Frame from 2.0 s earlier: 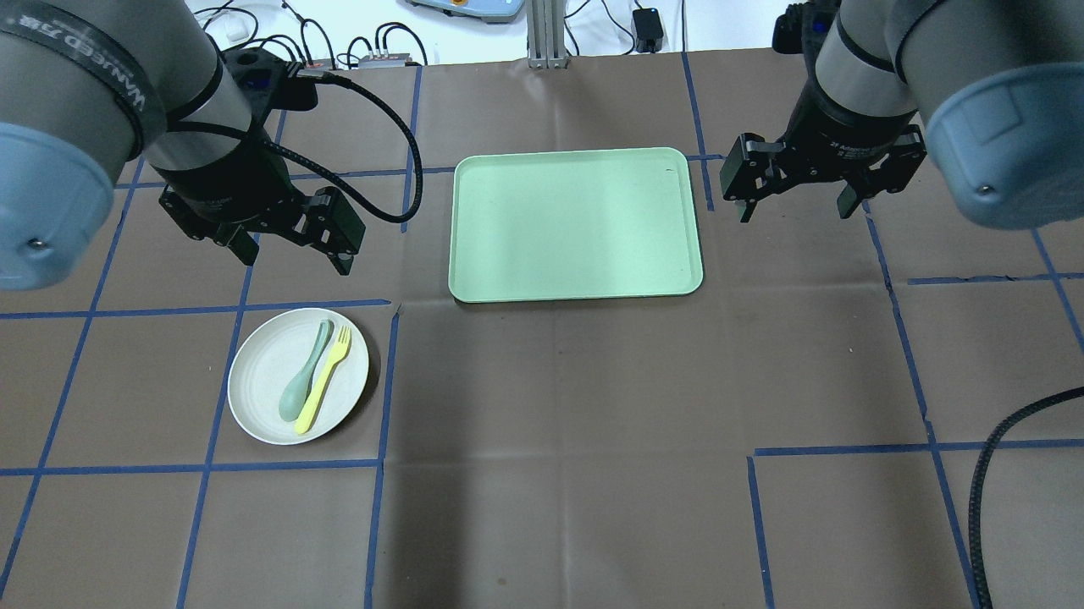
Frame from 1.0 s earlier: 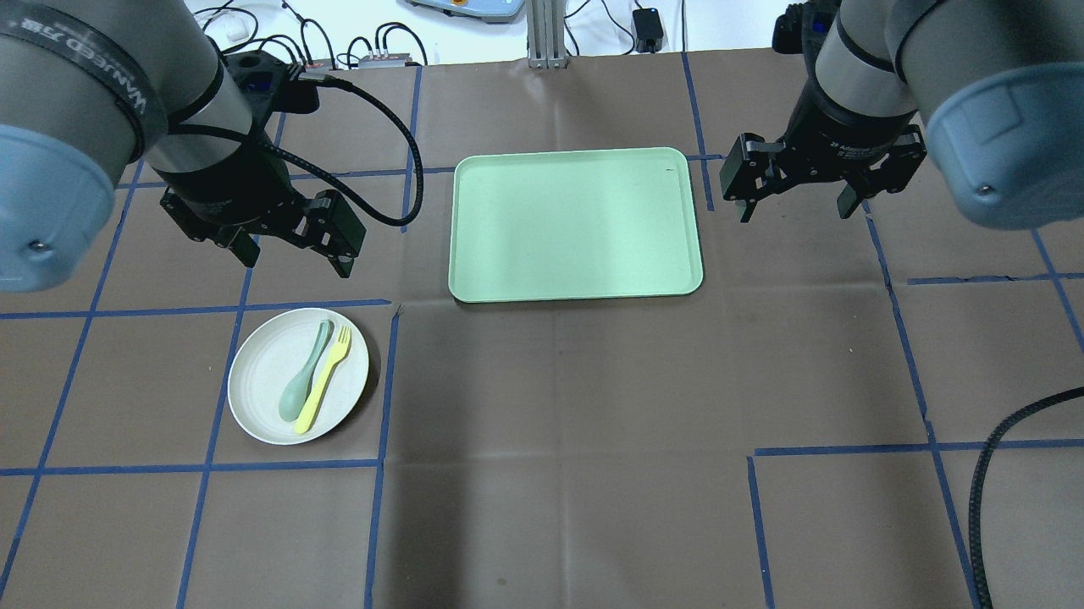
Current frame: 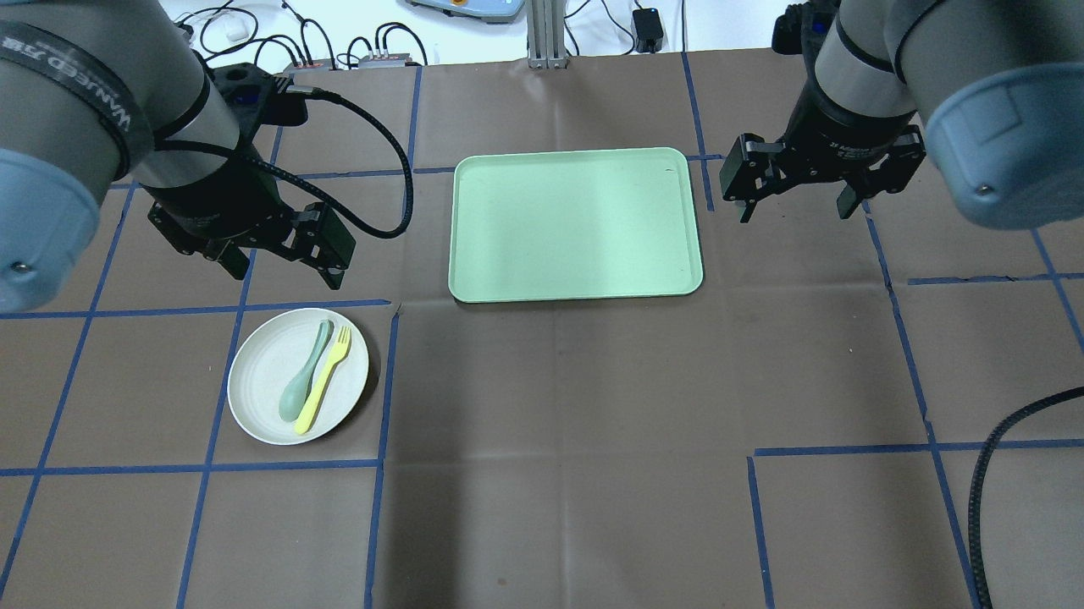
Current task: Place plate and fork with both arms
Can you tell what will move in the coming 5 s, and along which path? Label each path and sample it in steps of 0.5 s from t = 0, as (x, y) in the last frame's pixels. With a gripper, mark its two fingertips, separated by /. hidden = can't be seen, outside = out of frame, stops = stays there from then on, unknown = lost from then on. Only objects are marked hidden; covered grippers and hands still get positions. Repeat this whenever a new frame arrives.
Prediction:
white round plate: (298, 376) (298, 376) (298, 376) (298, 376) (298, 376) (298, 376) (299, 376) (302, 369) (308, 354) (343, 328) (406, 276)
yellow plastic fork: (323, 379) (323, 379) (323, 379) (323, 379) (323, 379) (323, 379) (324, 379) (328, 369) (334, 345) (365, 317) (425, 268)
pale green spoon: (305, 372) (305, 372) (305, 372) (305, 372) (305, 372) (305, 372) (306, 372) (309, 366) (314, 351) (348, 326) (410, 276)
robot's left gripper: (248, 272)/(335, 280) (205, 297)/(284, 303) (211, 344)/(275, 348) (208, 353)/(262, 357) (207, 354)/(253, 355) (222, 356)/(262, 355) (237, 358)/(258, 358) (245, 355)/(247, 355) (247, 347)/(249, 347) (274, 327)/(276, 326) (337, 280)/(339, 279)

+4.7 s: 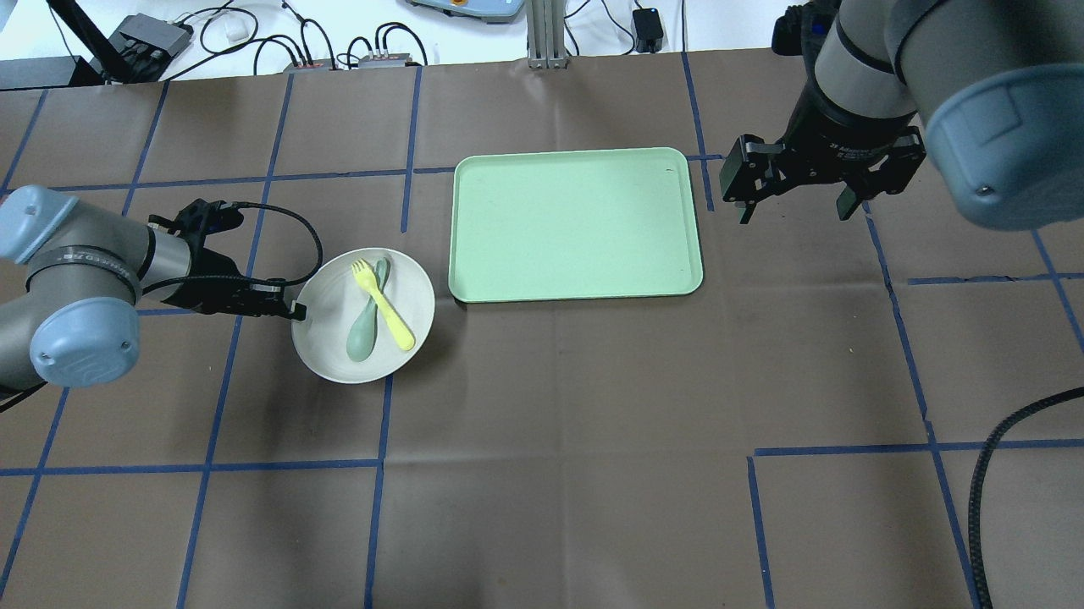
white round plate: (362, 315) (439, 247) (520, 205) (561, 207) stops
yellow plastic fork: (383, 304) (457, 241) (536, 201) (576, 205) stops
pale green spoon: (368, 313) (442, 248) (521, 206) (561, 209) stops
robot's left gripper: (301, 313)/(302, 312) (370, 249)/(372, 248) (461, 194)/(463, 194) (507, 203)/(508, 203) (508, 203)/(510, 203) (504, 197)/(506, 197) (501, 199)/(506, 198) (471, 190)/(507, 187) (372, 193)/(440, 196) (268, 271)/(352, 276) (232, 276)/(318, 278)
robot's right gripper: (746, 214)/(837, 211) (746, 214)/(837, 211) (746, 214)/(837, 211) (746, 214)/(837, 211) (746, 214)/(837, 211) (746, 214)/(837, 211) (746, 214)/(837, 211) (746, 214)/(837, 211) (746, 213)/(837, 210) (742, 202)/(831, 199) (702, 152)/(784, 148)

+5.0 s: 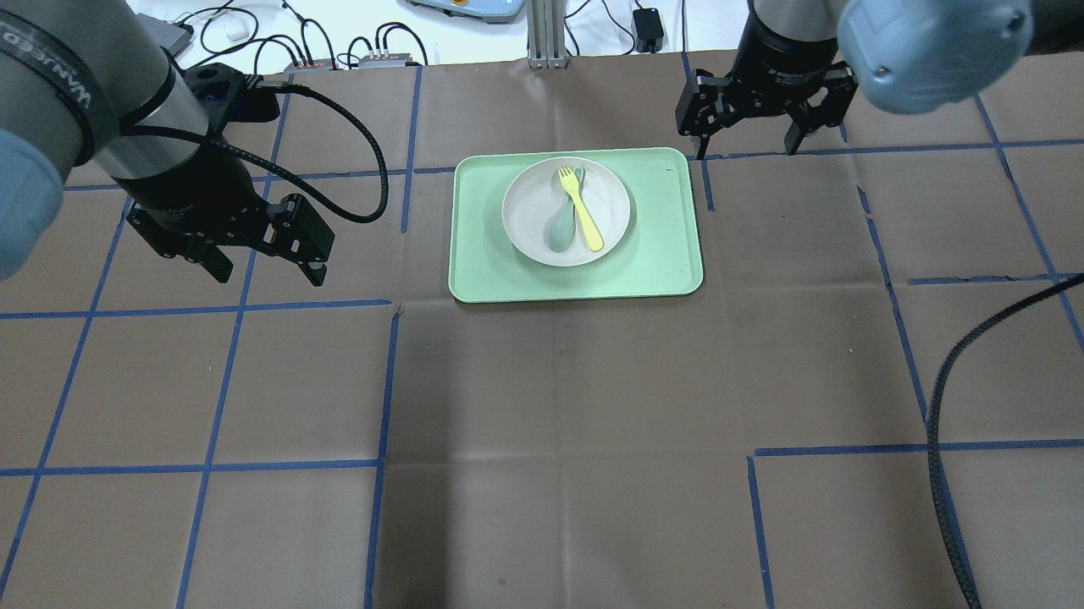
robot's left gripper: (232, 276)/(318, 278) (238, 254)/(324, 265) (264, 251)/(348, 261) (264, 260)/(347, 271) stops
robot's right gripper: (702, 152)/(784, 148) (620, 119)/(692, 112) (580, 132)/(646, 127) (576, 156)/(639, 150) (577, 171)/(633, 165) (586, 183)/(621, 179) (589, 194)/(614, 191) (582, 206)/(607, 203) stops

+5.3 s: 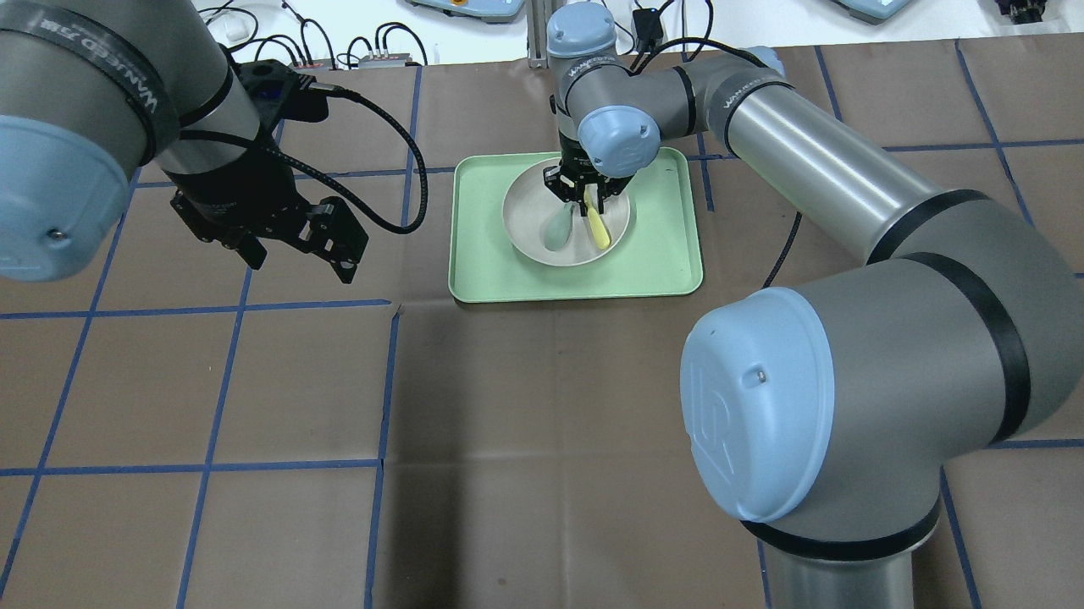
yellow plastic fork: (591, 208) (593, 207) (598, 201) (615, 188) (632, 175) (648, 174) (661, 190) (672, 204) stops
robot's right gripper: (587, 209)/(604, 207) (593, 208)/(599, 207) (592, 200)/(597, 199) (589, 176)/(594, 176) (609, 160)/(615, 159) (662, 173)/(667, 172) (672, 196)/(678, 195) (669, 200)/(674, 200) (662, 200)/(685, 199) (650, 186)/(706, 183) (663, 164)/(725, 160)

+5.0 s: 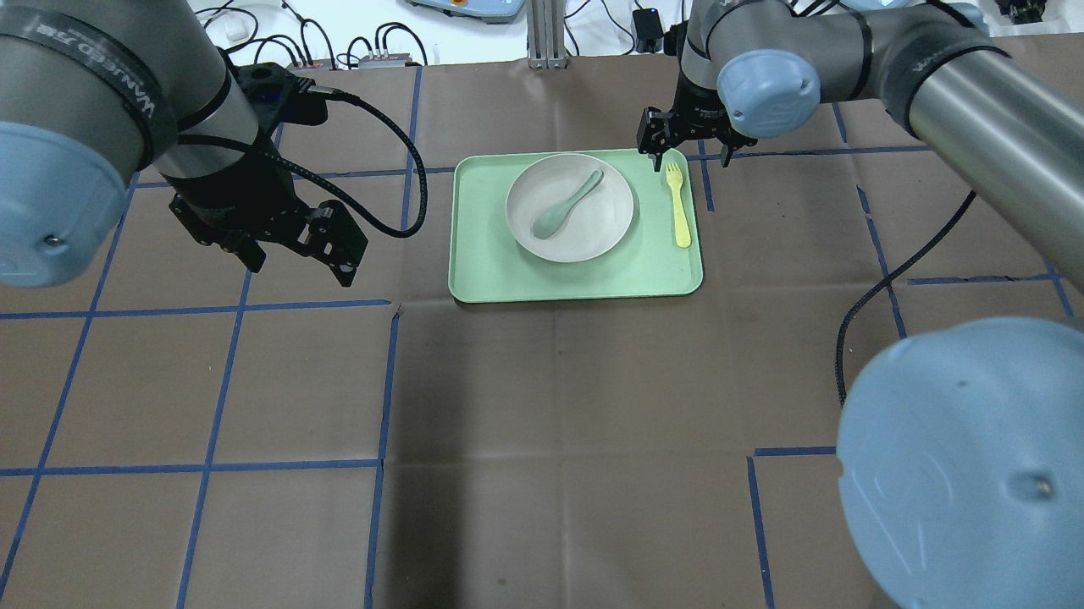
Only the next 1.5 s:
robot's right gripper: (663, 164)/(725, 160) (713, 155)/(788, 149) (746, 201)/(833, 194) (750, 216)/(840, 209)

